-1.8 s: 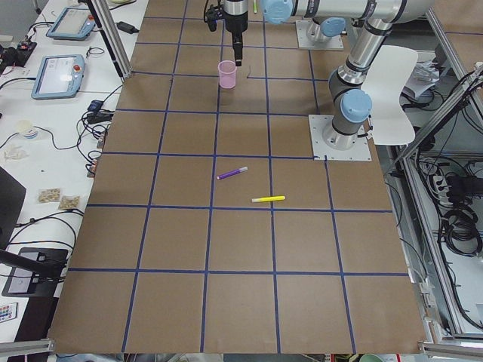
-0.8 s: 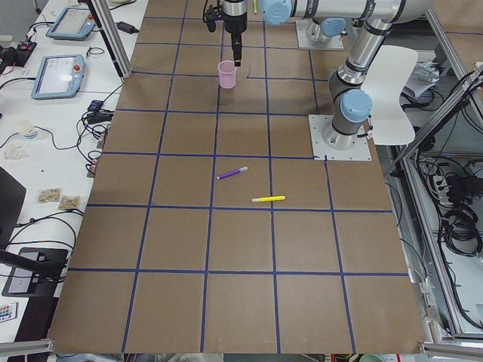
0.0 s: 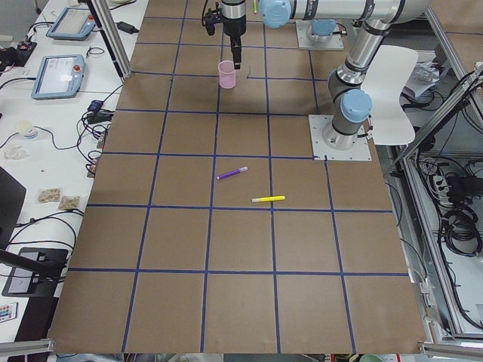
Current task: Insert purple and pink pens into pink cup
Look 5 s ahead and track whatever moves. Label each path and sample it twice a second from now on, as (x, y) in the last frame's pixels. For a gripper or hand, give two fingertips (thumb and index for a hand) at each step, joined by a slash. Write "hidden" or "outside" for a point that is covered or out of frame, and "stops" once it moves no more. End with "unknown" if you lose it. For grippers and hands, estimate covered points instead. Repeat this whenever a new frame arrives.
purple pen: (232, 173) (232, 173) (232, 173) (232, 173) (232, 173) (232, 173) (232, 173) (232, 173) (232, 173) (229, 170) (223, 167)
pink pen: hidden hidden hidden (232, 7) (232, 7) (231, 7) (231, 7) hidden hidden hidden (220, 33)
left gripper: (237, 69)/(237, 65) (230, 100)/(232, 95) (223, 130)/(227, 125) (219, 157)/(223, 153) (220, 176)/(225, 172) (222, 181)/(226, 177) (222, 183)/(226, 179) (222, 182)/(225, 178) (221, 181)/(224, 177) (217, 178)/(219, 174) (210, 174)/(213, 171)
right gripper: outside outside outside outside (226, 2)/(239, 4) (228, 2)/(236, 3) (230, 2)/(235, 3) outside outside outside (221, 23)/(226, 24)

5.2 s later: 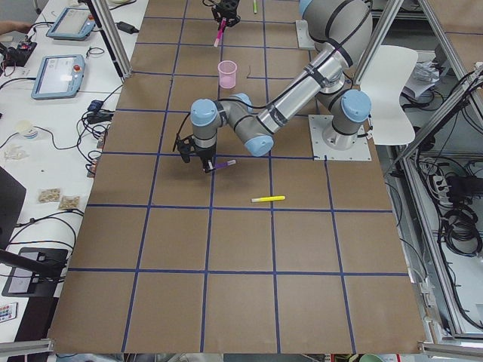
purple pen: (221, 166) (211, 149) (209, 145) (206, 134) (202, 122) (198, 110) (202, 82) (207, 58) (212, 61) (218, 63) (222, 66)
pink pen: (220, 33) (224, 46) (227, 56) hidden hidden hidden hidden (227, 70) stops
left gripper: (208, 173)/(210, 169) (197, 154)/(199, 150) (195, 149)/(197, 145) (192, 138)/(194, 135) (188, 125)/(190, 122) (184, 111)/(187, 108) (189, 82)/(191, 78) (195, 56)/(196, 52) (201, 59)/(202, 55) (207, 62)/(208, 58) (211, 65)/(212, 61)
right gripper: (221, 23)/(226, 24) (225, 35)/(229, 36) (226, 46)/(231, 48) (219, 40)/(229, 43) (211, 29)/(226, 34) (202, 19)/(223, 26) outside outside outside outside outside
human hand: (27, 32)/(33, 27) (22, 38)/(28, 37) (21, 38)/(27, 38) (21, 38)/(27, 38) (22, 38)/(27, 38) (22, 38)/(27, 38) (21, 39)/(27, 38) (20, 40)/(26, 39) (16, 43)/(22, 42) (13, 45)/(19, 45) (11, 47)/(17, 47)

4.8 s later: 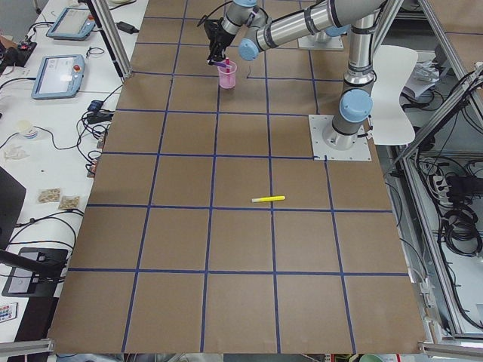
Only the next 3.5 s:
purple pen: (221, 65) (223, 68) (224, 71) stops
left gripper: (211, 64)/(211, 60) (212, 65)/(213, 61) (212, 66)/(212, 59) (211, 65)/(208, 52) (213, 67)/(210, 54) (217, 70)/(215, 60) (221, 72)/(220, 66) (228, 70)/(228, 65)

